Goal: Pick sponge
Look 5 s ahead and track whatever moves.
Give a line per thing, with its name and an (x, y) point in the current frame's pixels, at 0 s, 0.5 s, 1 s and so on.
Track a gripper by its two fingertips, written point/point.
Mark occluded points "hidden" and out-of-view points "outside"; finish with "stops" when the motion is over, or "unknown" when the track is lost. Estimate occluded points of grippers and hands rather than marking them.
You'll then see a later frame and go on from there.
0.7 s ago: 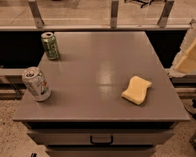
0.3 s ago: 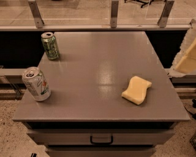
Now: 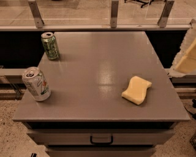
yellow sponge: (137, 90) (137, 90) (137, 90) (137, 90) (137, 90) (137, 90) (137, 90) (136, 91) (134, 93) (134, 91) (138, 84)
robot gripper: (171, 75)/(178, 0) (169, 78)/(173, 6) (167, 84)/(170, 23) (164, 92)/(167, 43) (160, 98)/(162, 55) (152, 105)/(155, 65) (145, 113)/(148, 74) (140, 115)/(143, 78) (136, 112)/(139, 82) (136, 107)/(138, 83) (141, 100)/(142, 76)

